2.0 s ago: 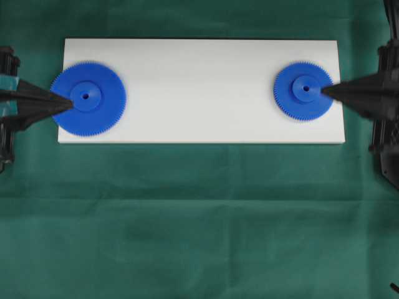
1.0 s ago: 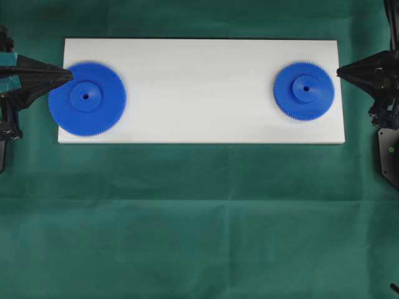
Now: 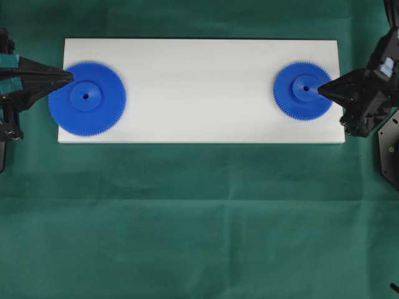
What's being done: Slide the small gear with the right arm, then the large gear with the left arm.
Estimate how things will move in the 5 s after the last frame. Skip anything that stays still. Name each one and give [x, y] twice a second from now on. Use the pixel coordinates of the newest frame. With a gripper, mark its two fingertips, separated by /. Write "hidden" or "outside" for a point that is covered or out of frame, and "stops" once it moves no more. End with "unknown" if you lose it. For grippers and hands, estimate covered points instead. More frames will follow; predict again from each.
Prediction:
small blue gear: [304, 91] [304, 91] [301, 89] [297, 87] [285, 85] [270, 82] [256, 80] [204, 89] [151, 98] [168, 98] [190, 98]
robot's left gripper: [66, 72]/[66, 72] [66, 74]/[66, 74] [66, 76]/[66, 76] [66, 77]/[66, 77] [63, 76]/[63, 76] [63, 76]/[63, 76] [64, 78]/[64, 78] [63, 81]/[63, 82] [58, 83]/[58, 83] stops
robot's right gripper: [319, 98]/[328, 83] [306, 96]/[317, 83] [301, 91]/[311, 78] [295, 89]/[306, 76] [301, 92]/[312, 79] [299, 92]/[310, 79] [260, 86]/[270, 73] [177, 99]/[185, 84] [146, 105]/[152, 88] stops

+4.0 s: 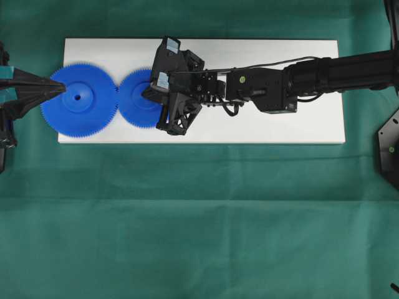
small blue gear: [148, 98] [170, 98] [192, 98] [214, 97] [254, 96] [293, 95] [302, 95] stops
robot's left gripper: [58, 82]/[58, 82] [57, 82]/[57, 82] [58, 83]/[58, 83] [58, 84]/[58, 84] [58, 83]/[58, 83] [58, 84]/[58, 84] [58, 84]/[58, 84] [58, 85]/[58, 85] [59, 85]/[59, 85] [76, 100]/[76, 100] [86, 104]/[86, 105]
robot's right gripper: [146, 105]/[152, 88] [146, 105]/[152, 88] [150, 106]/[157, 89] [218, 103]/[227, 89] [278, 102]/[289, 90] [302, 100]/[313, 90] [304, 99]/[315, 88] [305, 79]/[315, 66] [313, 76]/[321, 60] [313, 77]/[320, 61] [311, 81]/[318, 64]

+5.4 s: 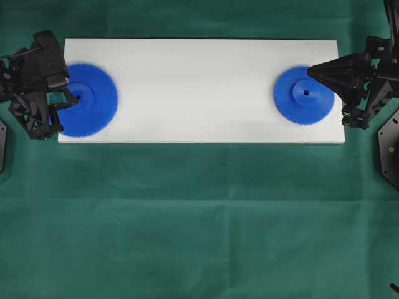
small blue gear: [304, 95] [304, 95] [304, 95] [304, 95] [304, 95] [304, 95] [304, 95] [304, 95] [304, 95] [306, 95] [312, 96]
large blue gear: [80, 100] [80, 100] [80, 100] [80, 100] [80, 100] [80, 100] [80, 100] [94, 97] [155, 91] [220, 87] [242, 90]
robot's left gripper: [80, 97]/[80, 97] [84, 95]/[84, 95] [82, 98]/[82, 98] [77, 100]/[77, 100] [77, 97]/[77, 97] [75, 97]/[75, 97] [71, 97]/[71, 97] [77, 95]/[77, 95] [156, 90]/[156, 90] [226, 87]/[226, 87] [251, 89]/[251, 89]
robot's right gripper: [311, 81]/[318, 65] [308, 84]/[315, 68] [306, 90]/[313, 73] [304, 94]/[310, 77] [299, 98]/[304, 81] [298, 99]/[303, 82] [298, 99]/[303, 82] [298, 100]/[303, 82] [298, 100]/[303, 83] [299, 100]/[304, 82] [303, 100]/[308, 83]

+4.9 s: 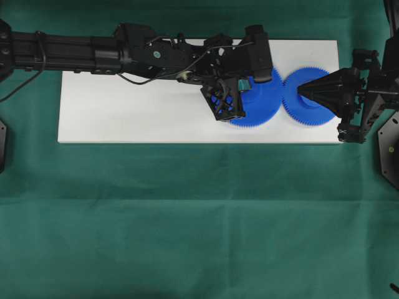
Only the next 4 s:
large blue gear: [246, 90] [231, 93] [193, 96] [121, 97] [91, 101] [87, 102] stops
robot's left gripper: [250, 89]/[250, 89] [250, 90]/[250, 90] [189, 98]/[189, 98] [108, 94]/[108, 94] [82, 98]/[82, 98] [88, 92]/[88, 92] [90, 84]/[90, 84] [88, 86]/[88, 86] [92, 98]/[92, 98]

